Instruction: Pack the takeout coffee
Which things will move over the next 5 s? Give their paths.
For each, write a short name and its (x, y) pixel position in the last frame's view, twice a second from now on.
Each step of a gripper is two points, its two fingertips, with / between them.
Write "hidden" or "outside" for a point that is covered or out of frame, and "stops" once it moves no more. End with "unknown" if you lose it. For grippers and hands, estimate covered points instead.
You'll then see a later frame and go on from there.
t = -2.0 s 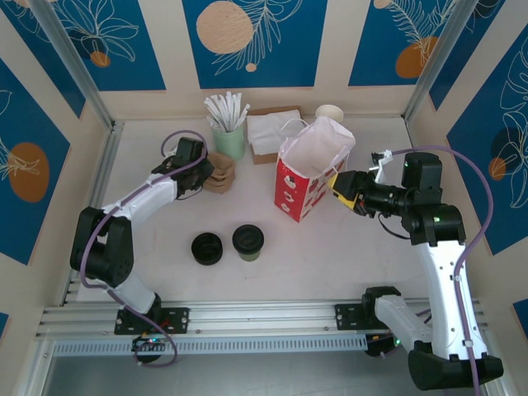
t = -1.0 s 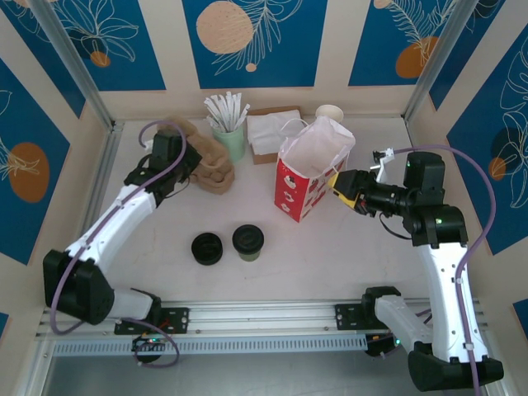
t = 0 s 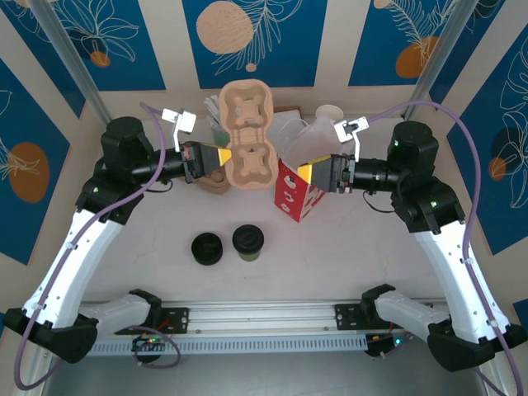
brown pulp cup carrier: (248, 134) (257, 142) (263, 146) (267, 147) (271, 149) (266, 171) (261, 182) stops
robot's left gripper: (230, 153)/(230, 153) (238, 161)/(238, 161) (242, 162)/(242, 162) (244, 160)/(245, 162) (232, 147)/(241, 167) (252, 160)/(259, 190) (257, 167)/(263, 192) (258, 169)/(263, 189) (259, 170)/(263, 191) stops
robot's right gripper: (299, 170)/(302, 167) (284, 173)/(287, 169) (283, 174)/(285, 171) (284, 171)/(284, 170) (290, 173)/(291, 173) (285, 193)/(286, 193) (278, 199)/(278, 199) (277, 199)/(278, 199) (278, 198)/(278, 198) (278, 198)/(278, 198) (295, 186)/(303, 187)

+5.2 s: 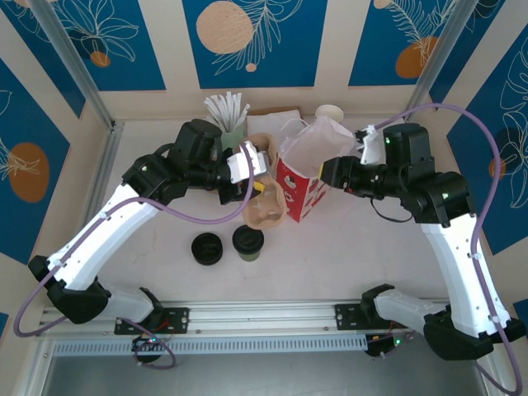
brown pulp cup carrier: (262, 181) (262, 180) (263, 181) (266, 182) (278, 188) (290, 194) (299, 197) stops
red paper bag: (312, 169) (312, 169) (312, 169) (312, 172) (308, 187) (304, 203) (303, 210) (303, 210) (302, 210) (300, 210) (303, 206)
robot's left gripper: (260, 173)/(263, 187) (258, 171)/(262, 184) (261, 172)/(265, 185) (264, 174)/(267, 187) (272, 176)/(275, 189) (292, 189)/(294, 199) (300, 193)/(301, 202) (303, 196)/(304, 205) (303, 191)/(304, 199) (296, 190)/(297, 197) (296, 193)/(298, 200)
robot's right gripper: (320, 172)/(331, 176) (335, 159)/(351, 168) (334, 161)/(342, 165) (338, 164)/(339, 164) (325, 179)/(326, 179) (324, 197)/(324, 197) (330, 200)/(331, 200) (327, 196)/(327, 196) (324, 196)/(324, 196) (325, 200)/(325, 200) (331, 193)/(332, 193)

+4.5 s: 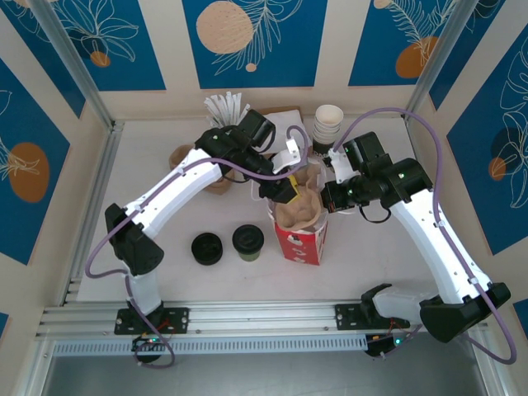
brown pulp cup carrier: (300, 194) (301, 195) (301, 196) (308, 189) (311, 179) (310, 179) (310, 178) (309, 179) (309, 180) (308, 183) (307, 190)
red paper bag: (300, 210) (303, 206) (305, 202) (308, 200) (309, 199) (308, 198) (308, 198) (308, 197) (307, 198) stops
robot's left gripper: (296, 190)/(297, 197) (296, 193)/(297, 200) (303, 201)/(304, 207) (306, 189)/(309, 194) (309, 175)/(311, 180) (307, 172)/(309, 178) (307, 174)/(309, 179) (307, 174)/(309, 179) (304, 173)/(306, 177) (302, 179)/(304, 183) (304, 185)/(305, 191)
robot's right gripper: (325, 200)/(325, 200) (331, 193)/(332, 193) (320, 186)/(328, 187) (342, 185)/(355, 189) (335, 217)/(344, 224) (333, 214)/(343, 223) (330, 207)/(336, 213) (328, 205)/(331, 210) (329, 210)/(330, 210) (330, 212)/(330, 212) (325, 216)/(326, 216)

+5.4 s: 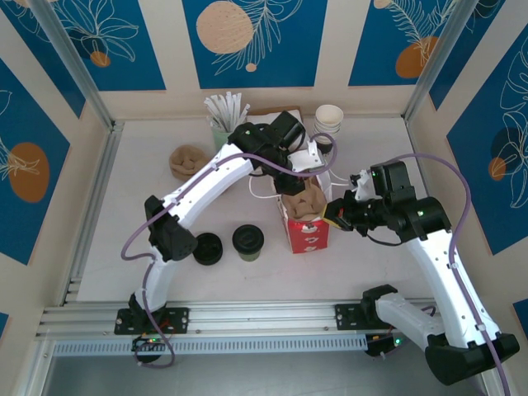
brown pulp cup carrier: (303, 191) (300, 192) (301, 194) (302, 197) (304, 199) (307, 202) (308, 208) (309, 211) (309, 215) stops
robot's left gripper: (299, 185)/(301, 191) (296, 185)/(298, 191) (301, 189)/(303, 196) (304, 197)/(305, 203) (305, 200)/(307, 206) (309, 204)/(311, 210) (309, 208)/(311, 213) (307, 215)/(309, 221) (307, 210)/(312, 224) (312, 194)/(320, 218) (319, 176)/(329, 201)
robot's right gripper: (322, 215)/(323, 215) (319, 217)/(319, 217) (317, 218)/(318, 218) (321, 218)/(321, 218) (327, 219)/(327, 220) (330, 221)/(331, 222) (331, 222)/(332, 222) (332, 222)/(333, 222) stops

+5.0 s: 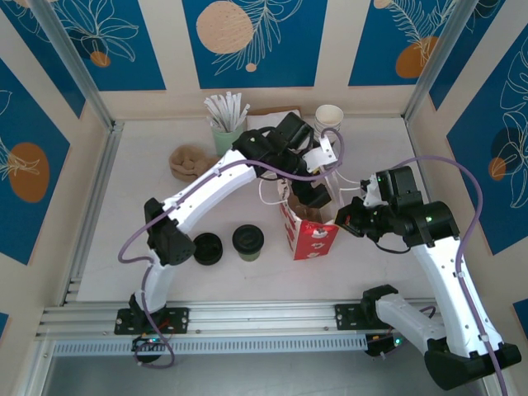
brown pulp cup carrier: (309, 218) (309, 218) (309, 218) (309, 218) (308, 218) (308, 217) (308, 217) (308, 217) (309, 214) (315, 198) (313, 207)
robot's left gripper: (319, 177)/(329, 201) (304, 146)/(322, 171) (242, 156)/(269, 180) (213, 187)/(243, 205) (207, 209)/(237, 222) (209, 216)/(238, 228) (211, 216)/(240, 229) (215, 217)/(243, 230) (214, 212)/(242, 225) (213, 207)/(242, 221) (213, 207)/(241, 221)
robot's right gripper: (336, 221)/(336, 221) (339, 206)/(351, 213) (348, 172)/(363, 177) (337, 165)/(352, 169) (330, 170)/(343, 173) (327, 169)/(339, 171) (331, 155)/(349, 157) (319, 157)/(335, 159) (325, 157)/(326, 157) (332, 155)/(333, 155) (337, 158)/(337, 158)

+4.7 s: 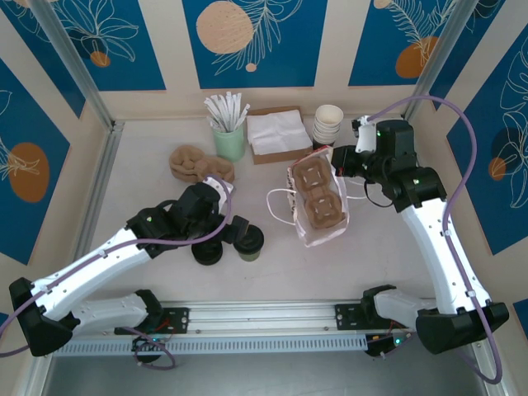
brown pulp cup carrier: (318, 192) (310, 217) (307, 227) stops
red paper bag: (318, 196) (310, 209) (311, 215) (316, 217) stops
green coffee cup with black lid: (248, 243) (248, 243) (248, 243) (248, 243) (248, 243) (248, 243) (248, 243) (248, 243) (249, 242) (249, 241) (250, 226)
robot's left gripper: (213, 207)/(242, 221) (213, 207)/(241, 221) (213, 214)/(242, 227) (226, 227)/(253, 244) (231, 231)/(257, 248) (233, 232)/(257, 247) (237, 232)/(259, 245) (237, 233)/(259, 246) (237, 233)/(258, 246) (239, 233)/(258, 244) (238, 223)/(259, 234)
robot's right gripper: (334, 153)/(334, 153) (338, 163)/(338, 163) (346, 178)/(349, 182) (352, 174)/(359, 184) (356, 172)/(364, 182) (357, 172)/(365, 182) stops

